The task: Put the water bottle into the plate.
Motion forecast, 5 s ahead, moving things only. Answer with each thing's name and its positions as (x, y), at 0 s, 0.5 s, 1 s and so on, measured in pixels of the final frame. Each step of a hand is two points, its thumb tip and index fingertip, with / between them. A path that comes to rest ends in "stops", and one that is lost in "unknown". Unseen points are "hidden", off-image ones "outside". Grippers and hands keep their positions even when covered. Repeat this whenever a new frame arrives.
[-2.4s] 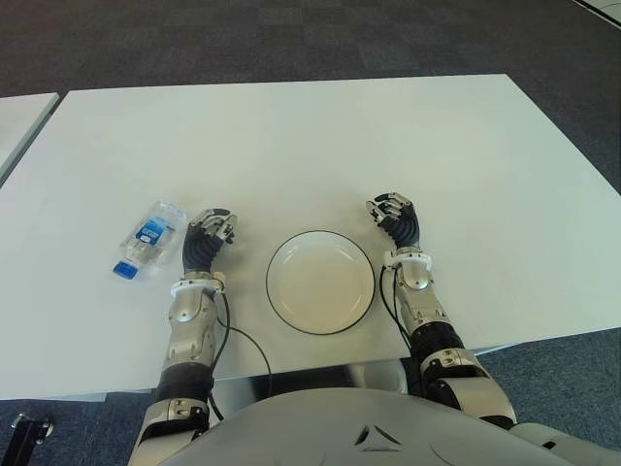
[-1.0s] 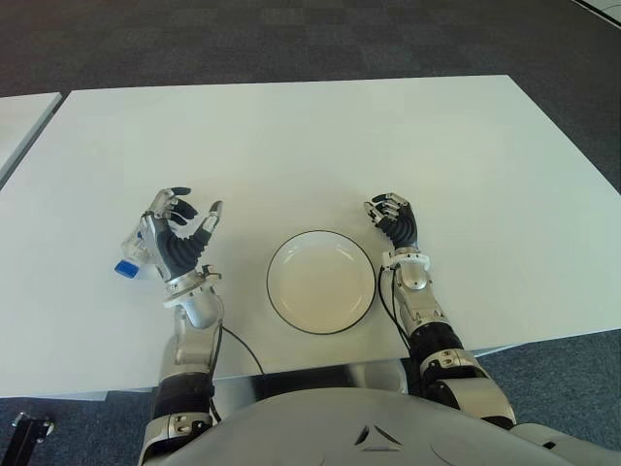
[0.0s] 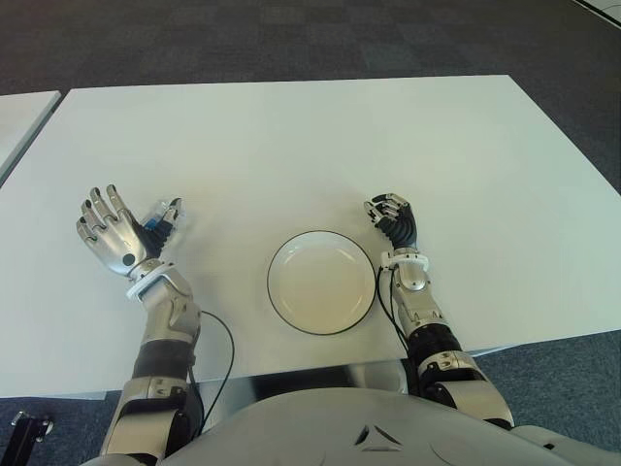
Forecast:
clear water bottle with blue cap and label: (151, 238) (150, 235) (143, 222) (143, 215) (143, 214) (144, 215) (147, 215) (150, 212) (158, 212) (181, 207) (202, 179)
left robot hand: (180, 199)/(111, 185) (183, 203)/(123, 191) (183, 204)/(129, 189) (187, 208)/(138, 187) (185, 208)/(138, 187) (178, 213)/(135, 195) (180, 213)/(137, 195) (182, 210)/(141, 194) (191, 211)/(150, 195) (215, 207)/(176, 187) (241, 182)/(198, 151)

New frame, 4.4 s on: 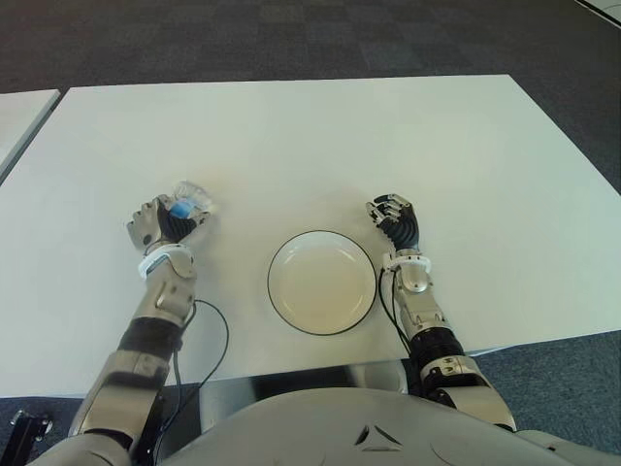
clear water bottle with blue cap and label: (176, 215) (197, 187) (227, 168) (273, 180) (307, 204) (320, 230) (324, 256) (327, 271) stops
left robot hand: (209, 214)/(170, 197) (234, 189)/(192, 161) (267, 176)/(226, 137) (310, 196)/(280, 149) (338, 228)/(322, 177) (345, 258)/(338, 207) (343, 285)/(343, 236) (343, 300)/(345, 253) (341, 302)/(347, 254) (338, 304)/(347, 255) (336, 306)/(352, 252)

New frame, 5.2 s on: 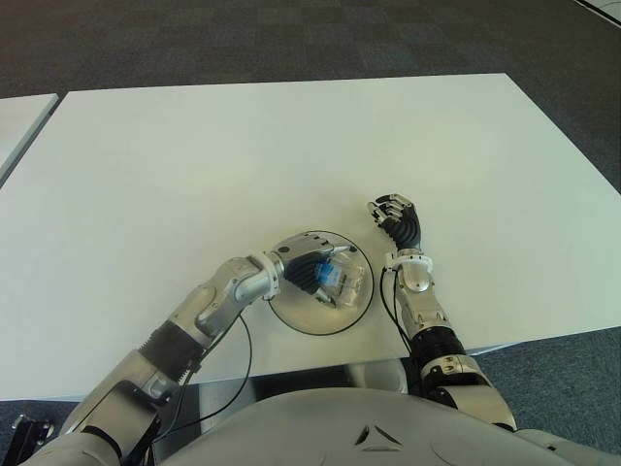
clear water bottle with blue cap and label: (325, 273) (322, 270) (319, 266) (320, 263) (320, 262) (320, 261) (320, 261) (320, 261) (317, 258) (316, 263) (317, 264)
left robot hand: (336, 307)/(356, 249) (337, 301)/(353, 241) (340, 294)/(350, 232) (341, 288)/(352, 226) (344, 286)/(353, 223) (347, 283)/(354, 220) (349, 285)/(356, 222) (349, 285)/(356, 223) (348, 274)/(345, 209) (305, 224)/(275, 165) (266, 200)/(224, 155)

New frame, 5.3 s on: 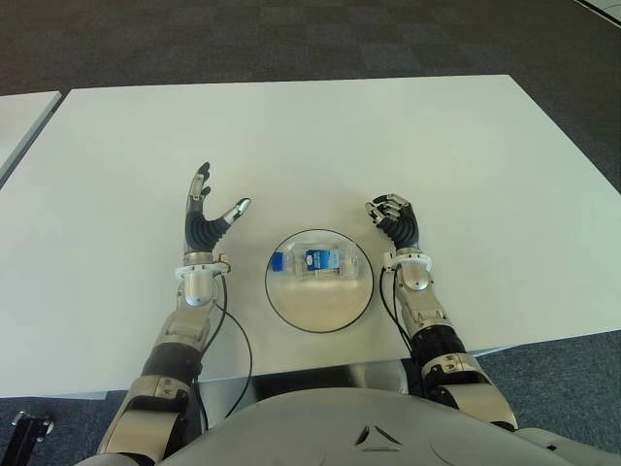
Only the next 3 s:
left robot hand: (249, 200)/(208, 163) (236, 208)/(208, 186) (228, 212)/(210, 199) (227, 211)/(213, 201) (229, 209)/(218, 202) (232, 209)/(224, 203) (236, 209)/(229, 205)

